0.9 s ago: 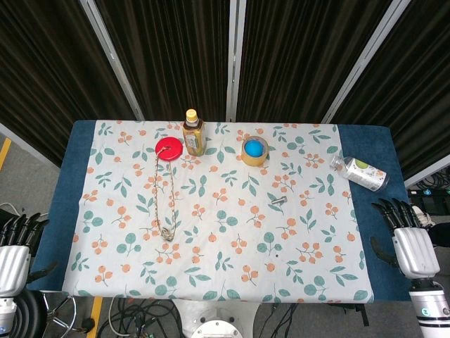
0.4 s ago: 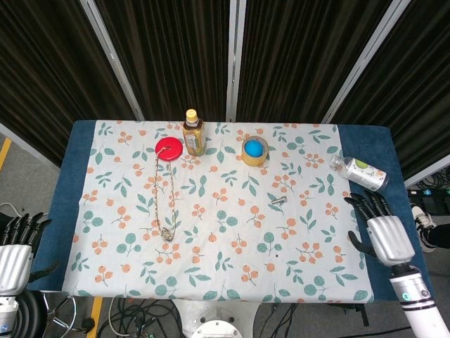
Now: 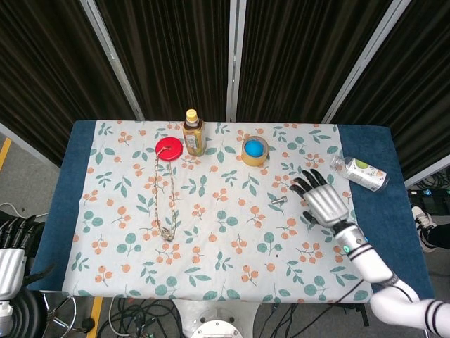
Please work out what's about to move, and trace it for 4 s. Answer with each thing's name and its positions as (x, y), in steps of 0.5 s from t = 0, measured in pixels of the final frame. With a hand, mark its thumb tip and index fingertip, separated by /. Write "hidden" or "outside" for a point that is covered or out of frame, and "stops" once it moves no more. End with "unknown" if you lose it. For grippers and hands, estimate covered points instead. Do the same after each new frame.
right robot hand: (304, 212)/(290, 187) (277, 203)/(264, 189) (276, 203)/(264, 191) (277, 203)/(265, 191) (278, 202)/(268, 192) (281, 202)/(279, 197) (283, 202)/(278, 194) (292, 200)/(284, 184) (303, 197)/(293, 171)

